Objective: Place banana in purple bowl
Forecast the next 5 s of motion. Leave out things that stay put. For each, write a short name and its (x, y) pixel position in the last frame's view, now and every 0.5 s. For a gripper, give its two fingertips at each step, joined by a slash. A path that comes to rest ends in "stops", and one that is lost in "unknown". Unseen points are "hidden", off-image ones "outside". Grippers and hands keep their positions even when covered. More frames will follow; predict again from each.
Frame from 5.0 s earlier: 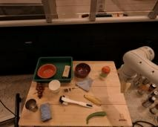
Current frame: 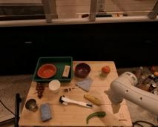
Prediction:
yellow banana: (93, 100) (93, 100) (93, 100) (93, 100) (93, 100) (94, 98) (95, 97) (96, 96) (96, 94) (97, 93) (98, 92)
robot's right gripper: (115, 112)/(106, 93) (113, 112)/(104, 94) (111, 112)/(103, 95) (109, 112)/(101, 94) (105, 109)/(97, 92) (100, 108)/(93, 91) (98, 107)/(92, 91) (96, 105)/(92, 94) (94, 100)/(94, 98) (98, 96)/(97, 95) (100, 92)/(100, 91)

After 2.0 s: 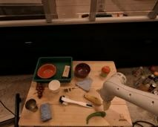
yellow banana: (93, 100) (94, 98) (95, 97) (96, 96) (96, 94) (97, 93) (98, 92) (97, 89) (97, 87) (96, 84) (96, 81)
robot's right gripper: (105, 109)/(97, 92) (100, 108)/(93, 91) (98, 107)/(92, 91) (96, 105)/(92, 94) (94, 100)/(94, 98) (98, 96)/(97, 95) (100, 92)/(100, 91) (102, 86)/(101, 85) (101, 81)/(101, 80) (102, 77)/(101, 76) (101, 75)/(101, 74)

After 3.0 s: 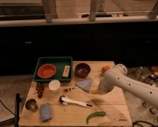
yellow banana: (98, 92) (97, 89) (97, 87) (96, 84) (96, 81) (95, 79) (95, 76) (94, 73) (94, 71) (93, 68) (93, 65)
robot's right gripper: (100, 92)/(100, 91) (102, 86)/(101, 85) (101, 81)/(101, 80) (102, 77)/(101, 76) (101, 75)/(101, 74) (100, 72)/(99, 71) (98, 70)/(98, 69) (96, 68)/(96, 67) (95, 67)/(95, 66) stops

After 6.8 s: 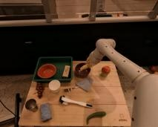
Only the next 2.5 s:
yellow banana: (86, 66) (84, 66) (83, 67) (82, 67) stops
robot's right gripper: (88, 66)/(88, 65) (86, 66)/(85, 66) (87, 70)/(81, 63) (89, 71)/(78, 61) (89, 71)/(78, 60) (89, 70)/(79, 59)

